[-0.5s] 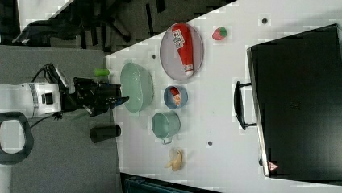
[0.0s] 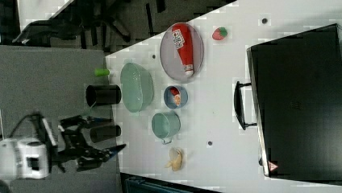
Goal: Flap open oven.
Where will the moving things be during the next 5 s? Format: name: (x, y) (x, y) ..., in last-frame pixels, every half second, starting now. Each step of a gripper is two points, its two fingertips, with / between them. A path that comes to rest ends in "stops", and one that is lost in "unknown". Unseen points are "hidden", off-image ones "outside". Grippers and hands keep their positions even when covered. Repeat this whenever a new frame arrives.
oven door with black handle: (251, 105) (251, 105) (251, 105) (251, 105) (251, 105) (251, 105) (251, 105) (251, 105) (248, 105) (244, 104) (244, 104)
robot gripper: (126, 145)/(113, 120) (136, 139)/(127, 122) (146, 134)/(141, 124) (167, 128)/(164, 123) (199, 121)/(198, 116) (232, 114)/(231, 110) (252, 109)/(252, 106) (254, 107)/(254, 105) (246, 105)/(246, 103) (237, 103)/(237, 101) (235, 106)/(235, 104)

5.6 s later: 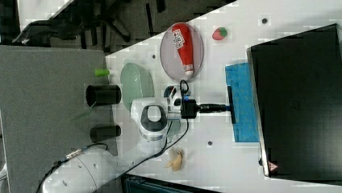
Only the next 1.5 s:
robot gripper: (232, 109)/(232, 107) (187, 101)/(185, 98) (146, 102)/(143, 98) (127, 109)/(124, 104)

